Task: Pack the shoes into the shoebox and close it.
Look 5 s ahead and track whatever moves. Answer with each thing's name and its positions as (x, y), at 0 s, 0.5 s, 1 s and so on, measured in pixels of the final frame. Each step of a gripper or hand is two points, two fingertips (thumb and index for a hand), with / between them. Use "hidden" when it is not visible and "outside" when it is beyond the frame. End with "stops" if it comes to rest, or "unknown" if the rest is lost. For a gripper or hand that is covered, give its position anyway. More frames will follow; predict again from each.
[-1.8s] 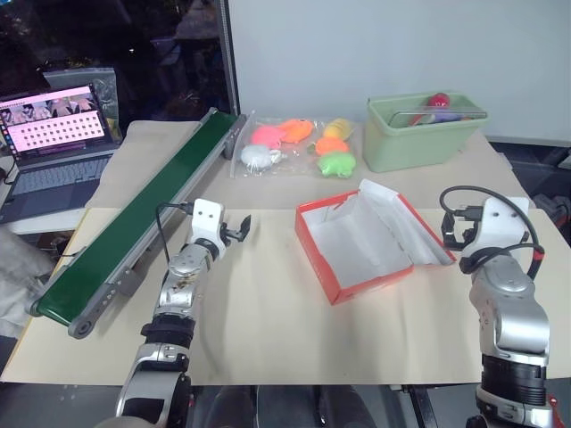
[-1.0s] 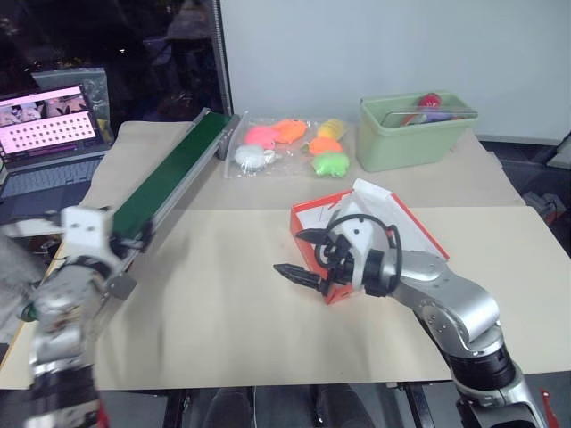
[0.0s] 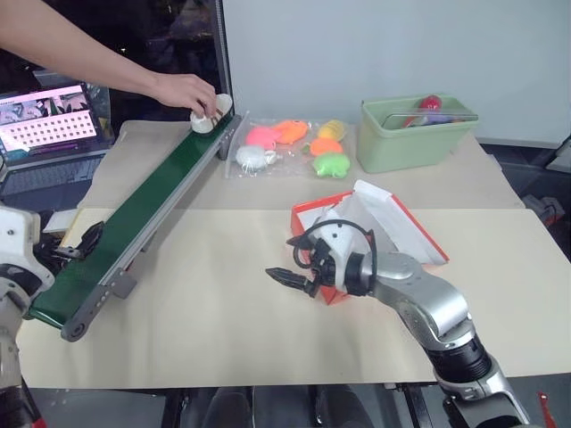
white sneaker with brown stripes: (211, 113) (195, 131) (170, 157) (144, 185) (126, 210) (135, 205) (216, 185) (271, 170) (277, 160) (267, 175) (261, 185)
left gripper: (52, 211)/(103, 222) (79, 210)/(123, 223) (83, 206)/(125, 218) (89, 215)/(130, 225) (96, 230)/(135, 239) (111, 217)/(145, 225) (191, 199)/(221, 208) (247, 187)/(277, 197) (257, 178)/(288, 188) (253, 186)/(282, 195) (249, 193)/(277, 203)
right gripper: (265, 270)/(286, 242) (273, 271)/(297, 247) (273, 268)/(297, 246) (274, 262)/(299, 243) (276, 255)/(302, 237) (277, 250)/(303, 234) (282, 220)/(298, 219) (290, 188)/(300, 201) (296, 170)/(307, 190) (278, 162)/(292, 188) (264, 159)/(281, 187)
human hand: (202, 117)/(214, 113) (13, 92)/(22, 84) outside outside outside outside outside outside outside outside outside

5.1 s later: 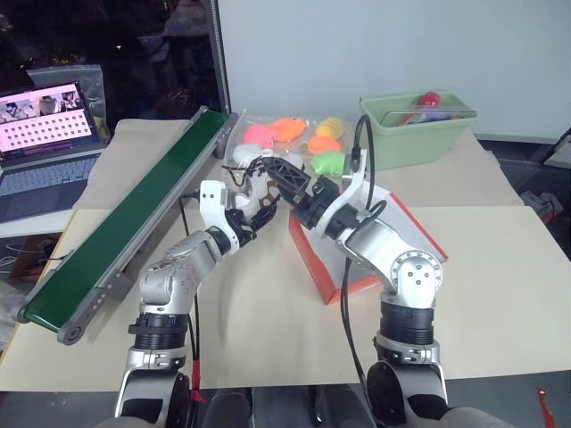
white sneaker with brown stripes: (260, 185) (239, 171) (272, 159) (282, 158) (289, 157) (335, 145) (352, 177) (369, 209) (370, 216) (366, 210) (361, 212)
left gripper: (249, 193)/(277, 203) (224, 184)/(252, 192) (253, 178)/(284, 188) (261, 180)/(291, 191) (265, 179)/(296, 192) (269, 192)/(300, 212) (276, 214)/(302, 240) (282, 235)/(304, 269) (284, 242)/(305, 277) stops
right gripper: (262, 159)/(280, 187) (261, 157)/(277, 185) (260, 149)/(278, 180) (263, 148)/(278, 174) (271, 145)/(283, 166) (319, 128)/(326, 150) (334, 172)/(343, 186) (350, 216)/(360, 223) (349, 225)/(359, 231) (344, 217)/(354, 224) (342, 220)/(351, 225)

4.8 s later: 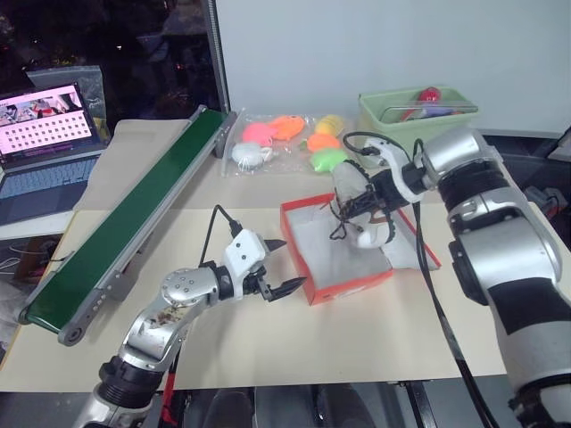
white sneaker with brown stripes: (362, 205) (360, 223) (354, 236) (345, 240) (344, 241) (344, 241) (344, 241) (344, 241) (345, 241) (346, 241) (353, 243)
white sneaker with brown stripes: hidden hidden hidden hidden hidden (206, 111) (190, 134) (167, 159) (144, 187) (120, 217) (126, 214)
red shoebox with hinged lid: (352, 243) (356, 238) (358, 238) (357, 242) (357, 243) (357, 243) (358, 243) (357, 243) (358, 243) (360, 243) (367, 244)
left gripper: (286, 242)/(306, 278) (288, 242)/(308, 278) (288, 240)/(309, 276) (261, 221)/(286, 251) (186, 197)/(222, 213) (117, 197)/(159, 206) (104, 200)/(146, 210) (105, 199)/(145, 210) (109, 205)/(145, 218) (109, 219)/(138, 233) (110, 217)/(136, 225)
right gripper: (341, 211)/(351, 218) (344, 234)/(352, 235) (339, 238)/(348, 234) (319, 216)/(333, 202) (298, 219)/(319, 194) (283, 254)/(306, 225) (277, 253)/(300, 225) (276, 243)/(301, 220) (275, 238)/(302, 220) (277, 236)/(304, 220) (277, 231)/(306, 215)
human hand: outside outside outside outside outside (168, 131)/(180, 123) (32, 181)/(46, 168) (13, 210)/(21, 202) outside outside outside

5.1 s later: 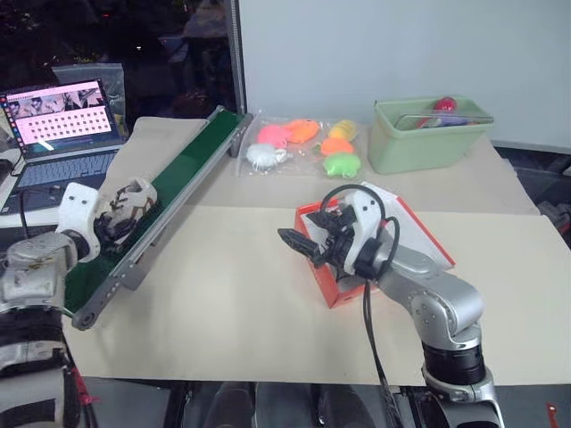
white sneaker with brown stripes: (354, 243) (347, 241) (340, 239) (338, 242) (336, 243) (336, 243) (338, 244) (340, 244) stops
white sneaker with brown stripes: (128, 212) (96, 235) (59, 274) (48, 286) (45, 287) (43, 291) (47, 291) (51, 290) (55, 289) (55, 281) (73, 213)
red shoebox with hinged lid: (368, 244) (360, 243) (353, 242) (351, 243) (349, 245) (348, 245) (350, 245) (352, 246) stops
left gripper: (111, 214)/(137, 222) (195, 162)/(223, 164) (57, 148)/(85, 140) outside (2, 290)/(16, 303) (21, 284)/(41, 292) (40, 281)/(64, 284) (41, 284)/(63, 286) (44, 283)/(66, 285) (43, 275)/(65, 278) (61, 210)/(82, 213)
right gripper: (277, 230)/(307, 214) (276, 207)/(290, 212) (283, 214)/(294, 219) (267, 230)/(279, 233) (255, 240)/(267, 243) (260, 237)/(272, 240) (264, 249)/(279, 240) (262, 288)/(275, 253) (260, 310)/(263, 264) (259, 307)/(264, 262) (259, 290)/(269, 251)

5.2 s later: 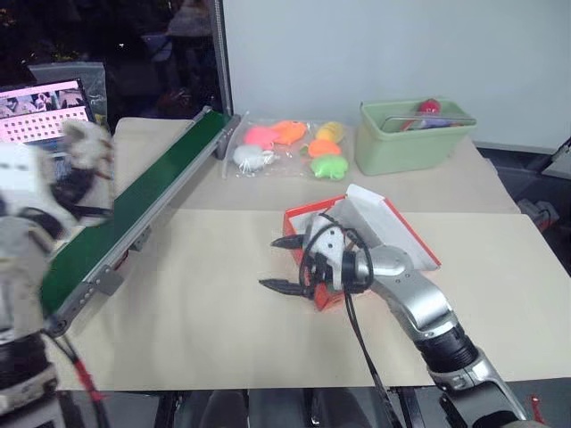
white sneaker with brown stripes: (87, 171) (163, 183) (239, 195) (269, 199) (267, 197) (292, 178) (336, 175) (337, 226) (325, 248) stops
left gripper: (73, 169)/(95, 172) (153, 181)/(170, 185) (234, 192)/(245, 199) (267, 197)/(276, 204) (267, 196)/(277, 203) (279, 203)/(292, 212) (260, 233)/(271, 248) (265, 249)/(273, 265) (267, 253)/(275, 269) (273, 252)/(282, 268) (271, 249)/(280, 266)
right gripper: (259, 281)/(271, 243) (257, 244)/(269, 226) (256, 207)/(266, 208) (258, 189)/(267, 199) (262, 186)/(270, 197) (293, 170)/(299, 181) (333, 165)/(340, 172) (329, 216)/(336, 221) (315, 242)/(323, 245) (310, 244)/(319, 246) (302, 237)/(311, 242)

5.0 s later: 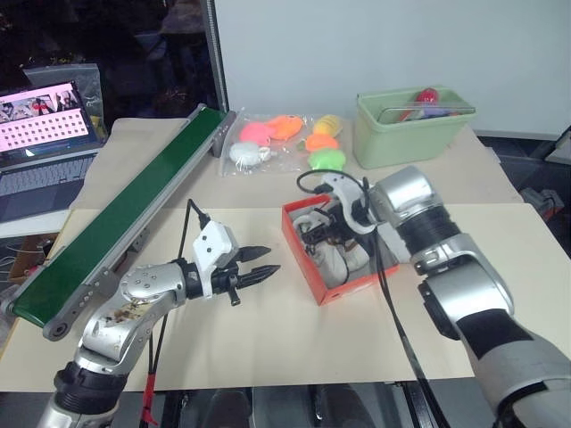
white sneaker with brown stripes: (321, 249) (319, 247) (315, 246) (310, 245) (312, 247) (325, 248) (316, 246) (313, 245) (316, 241) (319, 236) hidden
red shoebox with hinged lid: (355, 241) (353, 241) (353, 241) (352, 241) (352, 241) (364, 243) (354, 239) (351, 236) (353, 228) (361, 210) (335, 241)
left gripper: (271, 249)/(280, 266) (282, 243)/(290, 260) (281, 244)/(289, 261) (279, 243)/(287, 260) (279, 245)/(287, 262) (276, 242)/(284, 259) (281, 245)/(289, 262) (283, 246)/(291, 264) (285, 244)/(293, 263) (282, 245)/(289, 263) (279, 244)/(287, 262)
right gripper: (302, 237)/(311, 242) (312, 226)/(319, 228) (304, 239)/(313, 239) (299, 243)/(308, 243) (298, 230)/(307, 232) (387, 232)/(394, 235) (399, 257)/(406, 257) (394, 254)/(400, 251) (395, 242)/(403, 238) (392, 212)/(405, 207) (344, 191)/(352, 188)

